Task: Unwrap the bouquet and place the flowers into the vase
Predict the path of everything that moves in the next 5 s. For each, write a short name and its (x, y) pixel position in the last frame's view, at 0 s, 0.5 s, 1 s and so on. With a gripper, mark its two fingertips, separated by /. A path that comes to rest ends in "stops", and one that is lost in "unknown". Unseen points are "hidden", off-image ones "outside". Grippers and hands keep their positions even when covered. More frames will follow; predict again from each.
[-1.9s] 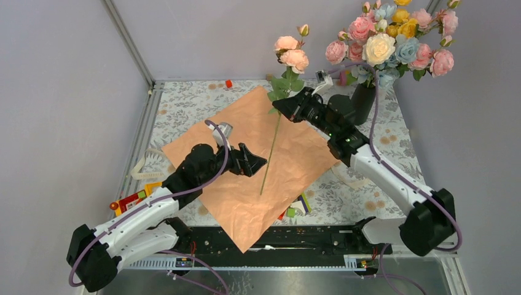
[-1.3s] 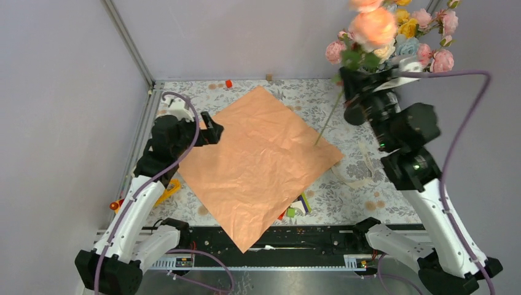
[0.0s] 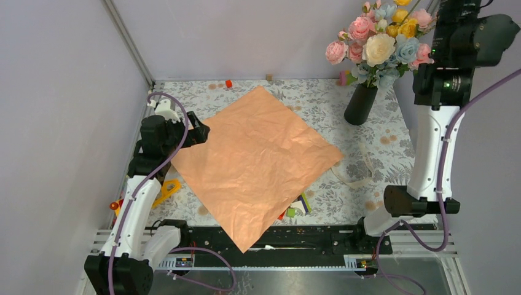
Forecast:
peach rose stem: (414, 8) (418, 11) (415, 8) (414, 8) (407, 19) (415, 17) (421, 19) (422, 21) (422, 22) (422, 23) (439, 19)
robot's right gripper: outside outside (409, 0)/(409, 0) (405, 4)/(405, 4) (396, 18)/(396, 18) outside outside outside (420, 7)/(420, 7) (419, 9)/(419, 9) outside

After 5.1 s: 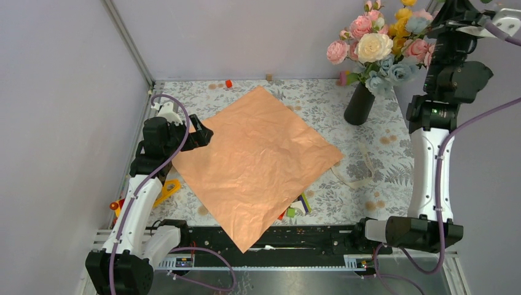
peach rose stem: (442, 18) (460, 19) (446, 16) (431, 13) (420, 14) (414, 18) (414, 15) (408, 12) (397, 22) (389, 41) (388, 44)
robot's right gripper: outside outside outside outside outside (411, 0)/(411, 0) outside outside (384, 20)/(384, 20) (383, 28)/(383, 28) (381, 26)/(390, 26)

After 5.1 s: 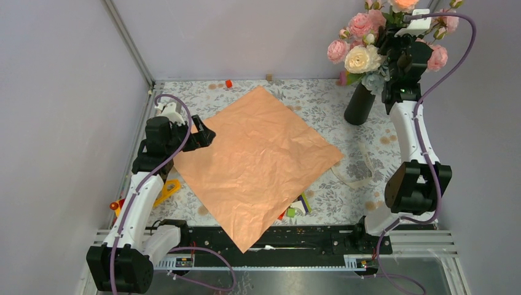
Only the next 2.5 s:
peach rose stem: (388, 44) (391, 44) (398, 44) stops
robot's left gripper: (194, 137)/(214, 133) (194, 137)/(214, 133) (194, 137)/(214, 133) (193, 137)/(213, 132) (180, 134)/(202, 128) (157, 137)/(182, 128)
robot's right gripper: (381, 26)/(392, 26) (377, 25)/(400, 24) (388, 24)/(418, 25) (389, 35)/(420, 37) (378, 65)/(407, 69) (361, 115)/(385, 119)

